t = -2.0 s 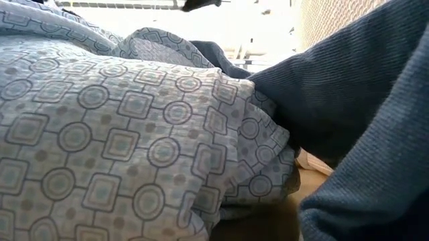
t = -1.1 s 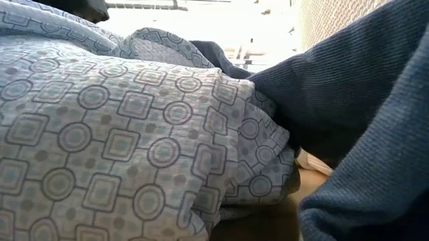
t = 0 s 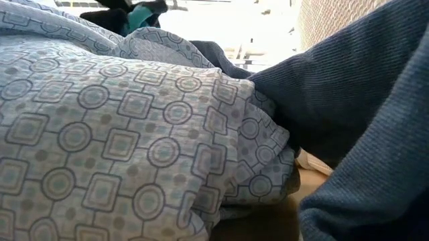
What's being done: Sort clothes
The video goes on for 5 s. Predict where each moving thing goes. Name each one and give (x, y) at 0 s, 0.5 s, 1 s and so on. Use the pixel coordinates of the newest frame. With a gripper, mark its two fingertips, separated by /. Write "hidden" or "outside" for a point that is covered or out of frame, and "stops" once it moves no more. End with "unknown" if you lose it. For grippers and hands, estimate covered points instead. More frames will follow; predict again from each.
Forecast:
black sock with teal and purple patches: (127, 21) hidden hidden hidden hidden hidden hidden hidden (115, 27) (116, 21) (117, 16)
left gripper: (133, 13)/(127, 15) (120, 38)/(105, 41) (119, 60)/(96, 62) (115, 62)/(93, 62) (108, 59)/(89, 59) (101, 64)/(84, 64) (97, 44)/(90, 46) (97, 37)/(90, 39) (101, 19)/(94, 21) outside outside
right gripper: outside (192, 4)/(196, 6) (190, 6)/(195, 9) (189, 5)/(194, 8) (188, 4)/(192, 7) (186, 3)/(190, 6) (186, 3)/(190, 6) (186, 1)/(190, 4) (169, 1)/(174, 4) (156, 0)/(161, 3) (144, 0)/(149, 1)

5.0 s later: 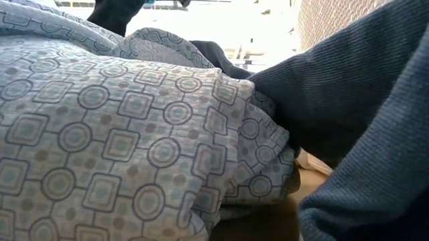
black sock with teal and purple patches: (117, 16) (123, 15) (130, 8) (142, 5) hidden hidden hidden hidden hidden hidden hidden
left gripper: outside outside (90, 4)/(84, 3) (80, 24)/(68, 23) outside outside outside outside (80, 16)/(57, 17) outside outside
right gripper: (144, 0)/(149, 1) (147, 0)/(151, 1) outside outside outside outside (176, 51)/(181, 54) (177, 23)/(178, 36) (166, 10)/(169, 13) outside outside

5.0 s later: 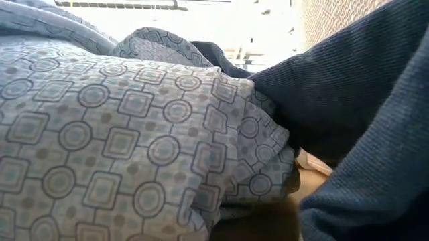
light blue patterned garment: (124, 134) (128, 129) (133, 126) (134, 124) (137, 122) (153, 90) (142, 96) (134, 104) (134, 107) hidden hidden
turquoise garment: hidden hidden hidden hidden hidden (70, 127) (70, 127) (70, 127) hidden hidden (84, 117)

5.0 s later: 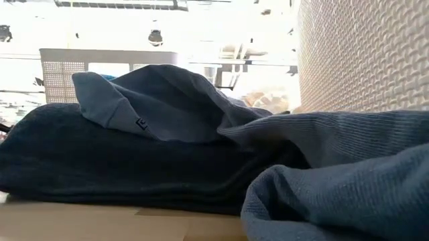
light blue patterned garment: hidden hidden (154, 12) (158, 38) (151, 57) hidden hidden hidden hidden hidden hidden
left gripper: outside outside (38, 6)/(13, 0) (49, 29)/(10, 24) (58, 39)/(25, 35) (58, 39)/(25, 35) (55, 42)/(21, 37) (49, 46)/(27, 43) (43, 49)/(33, 50) (42, 50)/(21, 47) (53, 48)/(11, 42)
right gripper: outside outside outside outside (163, 44)/(171, 42) (168, 57)/(172, 44) (165, 56)/(169, 43) outside outside outside outside

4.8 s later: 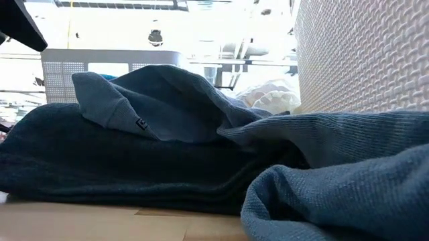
turquoise garment: (84, 117) (84, 117) (84, 117) (84, 117) (84, 117) hidden hidden hidden (111, 78) (153, 32) (163, 10)
left gripper: (44, 48)/(1, 40) (65, 47)/(25, 45) (75, 35)/(32, 27) (82, 56)/(48, 55) (62, 117)/(28, 126) (67, 146)/(34, 152) (66, 163)/(43, 166) (63, 139)/(56, 142) (67, 107)/(60, 110) outside outside

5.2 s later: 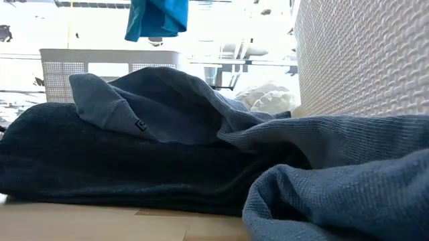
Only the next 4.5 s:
turquoise garment: (158, 8) (119, 32) (118, 34) (126, 30) (117, 34) (102, 43) (93, 51) (84, 59) hidden hidden

